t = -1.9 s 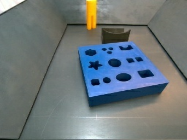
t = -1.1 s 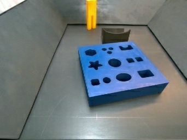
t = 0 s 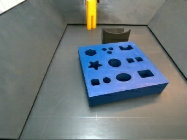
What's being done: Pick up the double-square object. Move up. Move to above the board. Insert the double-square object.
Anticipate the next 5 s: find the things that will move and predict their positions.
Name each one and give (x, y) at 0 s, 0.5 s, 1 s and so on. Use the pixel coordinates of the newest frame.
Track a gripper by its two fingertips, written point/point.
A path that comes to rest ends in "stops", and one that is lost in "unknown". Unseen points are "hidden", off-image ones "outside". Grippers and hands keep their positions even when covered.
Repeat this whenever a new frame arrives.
yellow double-square peg: (91, 15) (92, 14) (92, 14) (92, 13) (93, 10) (92, 6) (89, 3) hidden hidden (85, 0) (84, 1)
gripper: (98, 3)/(85, 5) (96, 6)/(88, 8) (95, 6)/(89, 7) (95, 5)/(90, 6) (96, 2)/(90, 3) outside outside outside outside outside outside

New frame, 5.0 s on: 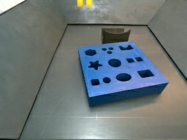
yellow double-square peg: (84, 1) (85, 3) (90, 5) (96, 6) (104, 7) (115, 8) (125, 8) (132, 9) (134, 9) (139, 11) (142, 20)
gripper: outside outside outside outside outside outside outside outside outside outside outside/(138, 0)

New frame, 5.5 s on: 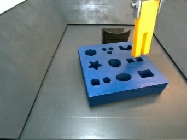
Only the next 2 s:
yellow double-square peg: (144, 28) (143, 31) (141, 34) (140, 38) (138, 45)
gripper: (152, 14)/(140, 17) (154, 21)/(142, 23) (151, 22)/(139, 24) (147, 25)/(135, 27) (145, 35)/(133, 37)

